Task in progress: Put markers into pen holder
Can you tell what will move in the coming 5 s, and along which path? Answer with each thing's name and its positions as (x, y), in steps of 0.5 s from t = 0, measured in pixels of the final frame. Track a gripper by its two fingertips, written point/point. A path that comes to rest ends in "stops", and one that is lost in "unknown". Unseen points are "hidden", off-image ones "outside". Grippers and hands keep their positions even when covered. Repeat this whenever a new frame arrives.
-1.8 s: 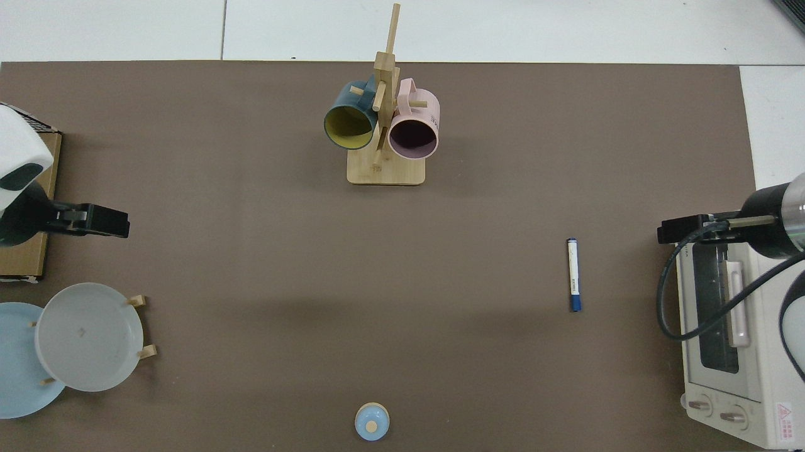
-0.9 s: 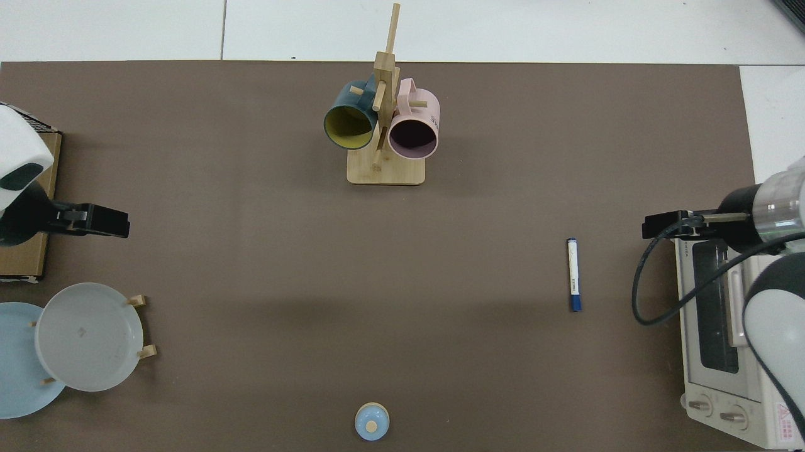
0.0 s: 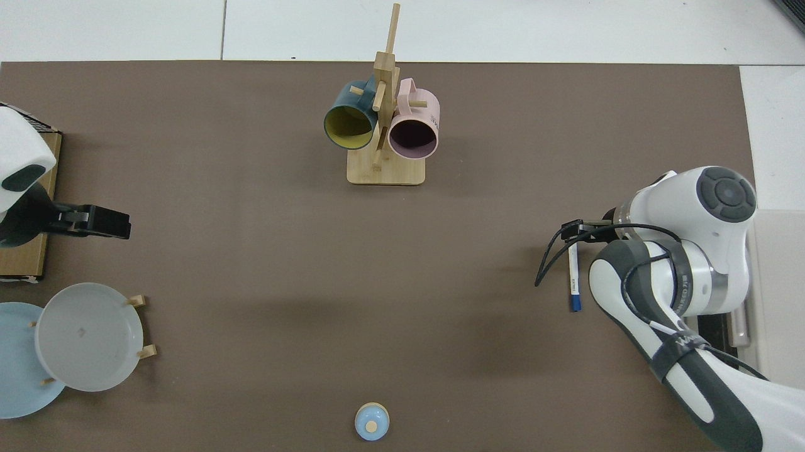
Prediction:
white marker with blue cap: (574, 275) (574, 275) (574, 275) (568, 271) (479, 289) (399, 277) (336, 260) (326, 261) (326, 261) (326, 265) (309, 267)
robot's left gripper: (122, 231)/(54, 227) (125, 236)/(61, 220) (136, 240)/(74, 218) (145, 243)/(86, 215) (155, 249)/(117, 198) (199, 259)/(189, 195) (263, 296)/(252, 232) (286, 309)/(270, 247) (308, 299)/(294, 253) (302, 275)/(298, 263) (295, 283)/(289, 272)
robot's right gripper: (611, 243)/(567, 239) (599, 253)/(556, 247) (578, 253)/(563, 251) (560, 257)/(552, 254) (490, 271)/(483, 265) (417, 269)/(413, 260) (368, 259)/(366, 249) (356, 261)/(354, 251) (356, 260)/(354, 250) (357, 263)/(354, 253) (418, 269)/(392, 222)

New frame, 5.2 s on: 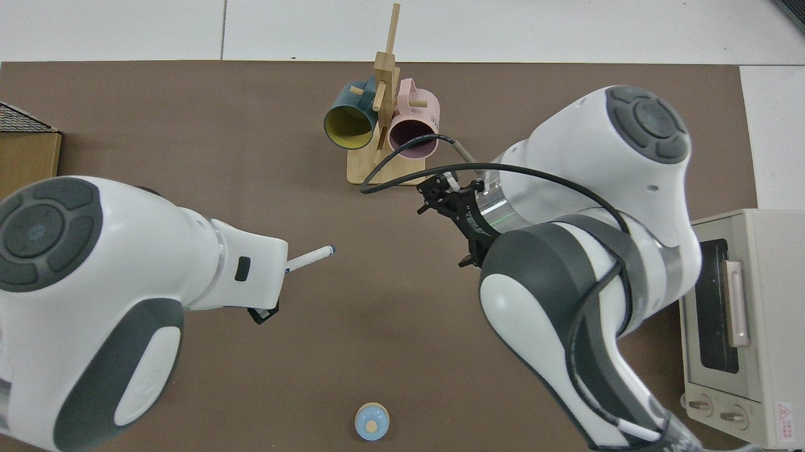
white marker with blue cap: (287, 266) (148, 252) (8, 240) hidden hidden hidden hidden hidden hidden hidden hidden
robot's left gripper: (250, 277)/(242, 268) (124, 273)/(114, 266) outside outside outside outside outside outside outside (45, 231)/(7, 189) (115, 230)/(60, 210)
robot's right gripper: (494, 249)/(453, 205) (674, 214)/(611, 197) (725, 205)/(658, 217) (740, 225)/(672, 234) (738, 232)/(671, 241) stops

